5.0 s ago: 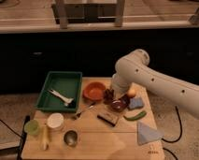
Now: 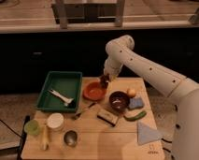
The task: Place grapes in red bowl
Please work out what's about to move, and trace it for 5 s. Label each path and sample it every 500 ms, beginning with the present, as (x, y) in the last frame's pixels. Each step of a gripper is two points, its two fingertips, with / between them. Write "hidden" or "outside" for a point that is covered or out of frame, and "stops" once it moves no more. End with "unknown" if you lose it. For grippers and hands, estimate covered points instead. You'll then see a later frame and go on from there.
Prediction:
dark purple grapes: (104, 81) (104, 82) (104, 82) (104, 83) (104, 83) (104, 83) (104, 84) (104, 84) stops
robot's right gripper: (109, 80)/(108, 80) (108, 81)/(107, 80) (107, 81)/(106, 80) (108, 81)/(106, 81) (107, 82)/(106, 81) (107, 82)/(106, 82) (106, 83)/(105, 82) (106, 83)/(105, 82) (106, 83)/(104, 83) stops

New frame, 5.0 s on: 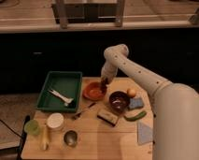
dark purple grapes: (104, 86) (104, 86) (105, 86) (105, 86) (105, 87) (106, 87) (106, 87) (106, 87) stops
robot's right gripper: (106, 84)/(104, 84) (106, 85)/(105, 85) (106, 86)/(105, 85) (106, 86)/(105, 86) (107, 87)/(106, 87) stops

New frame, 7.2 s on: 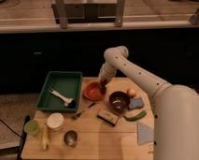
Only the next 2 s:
dark purple grapes: (103, 86) (101, 86) (100, 86) (100, 86) (96, 91)
robot's right gripper: (103, 85)/(101, 85) (101, 85)/(100, 85) (104, 85)/(94, 85) (108, 85)/(90, 85) (109, 85)/(91, 84)

